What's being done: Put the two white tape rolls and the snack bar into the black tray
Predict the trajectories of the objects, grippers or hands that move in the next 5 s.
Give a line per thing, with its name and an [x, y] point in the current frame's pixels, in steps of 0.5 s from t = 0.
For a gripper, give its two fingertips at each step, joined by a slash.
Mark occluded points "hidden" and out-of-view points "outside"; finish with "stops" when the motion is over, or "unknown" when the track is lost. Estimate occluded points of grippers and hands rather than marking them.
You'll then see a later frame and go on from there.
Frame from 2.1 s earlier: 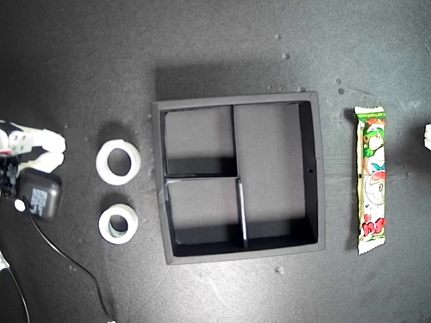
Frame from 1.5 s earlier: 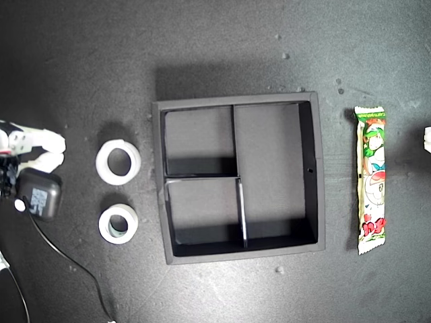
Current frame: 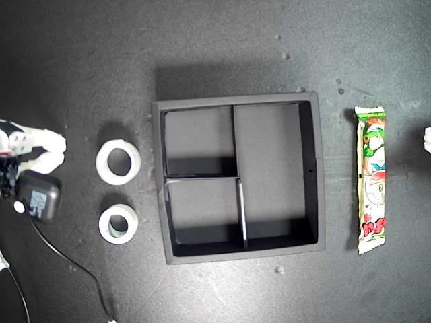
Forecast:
wide white tape roll: [118, 162] [118, 162] [118, 162] [118, 162] [117, 161] [116, 157] [114, 154] [135, 146] [179, 139] [201, 147] [209, 151]
colorful wrapped snack bar: [372, 180] [372, 180] [372, 180] [372, 180] [371, 180] [370, 179] [374, 181] [361, 194] [321, 212] [291, 219] [274, 209]
robot's left gripper: [57, 154]/[57, 153] [65, 155]/[65, 155] [74, 176]/[74, 176] [79, 169]/[84, 159] [103, 177]/[113, 166] [102, 173]/[112, 162] [106, 158]/[108, 156] [108, 150]/[110, 148] [174, 166]/[176, 164] [186, 167]/[190, 165] [185, 166]/[207, 150]
robot's right gripper: [426, 143]/[426, 143] [426, 128]/[426, 128] [410, 119]/[410, 119] [411, 131]/[412, 116] [383, 190]/[365, 176] [380, 193]/[357, 180] [373, 194]/[363, 189] [384, 205]/[379, 203] [277, 228]/[272, 229] [274, 233]/[267, 234] [281, 230]/[246, 234]

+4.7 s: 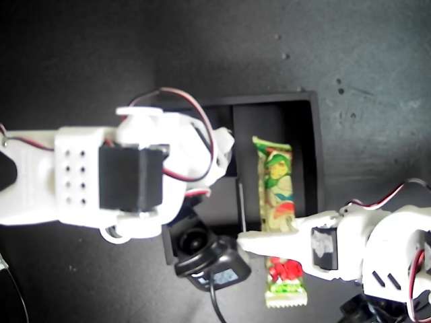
small white tape roll: [119, 223] [119, 223] [119, 223] [119, 223] [119, 223] [114, 223] [107, 220] [104, 215] [145, 220] [186, 224] [206, 223]
colorful wrapped snack bar: [279, 222] [271, 201] [264, 184] [264, 184] [264, 184] [264, 184] [264, 184] [265, 184] [267, 184] [270, 184] [271, 184]
robot's left gripper: [187, 167]/[207, 152] [177, 166]/[199, 150] [86, 253]/[101, 239] [98, 255]/[112, 242] [101, 249]/[115, 236] [105, 247]/[118, 234] [104, 225]/[108, 221] [97, 222]/[99, 221] [175, 235]/[176, 234] [193, 246]/[195, 245] [183, 242]/[207, 225]
robot's right gripper: [278, 229]/[248, 233] [288, 226]/[255, 230] [422, 166]/[422, 166] outside [427, 162]/[427, 162] [426, 162]/[426, 162] [423, 156]/[423, 156] [416, 145]/[416, 145] [416, 149]/[416, 149] stops

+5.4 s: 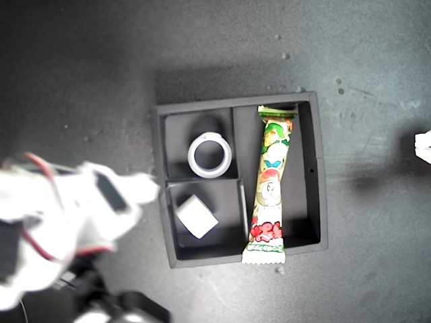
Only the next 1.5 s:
robot's left gripper: [135, 215]/[149, 202] [52, 156]/[52, 156] [54, 154]/[54, 154] [61, 157]/[61, 156]
robot's right gripper: [416, 150]/[416, 150] [419, 144]/[419, 143] [423, 148]/[423, 148] [426, 145]/[426, 144]

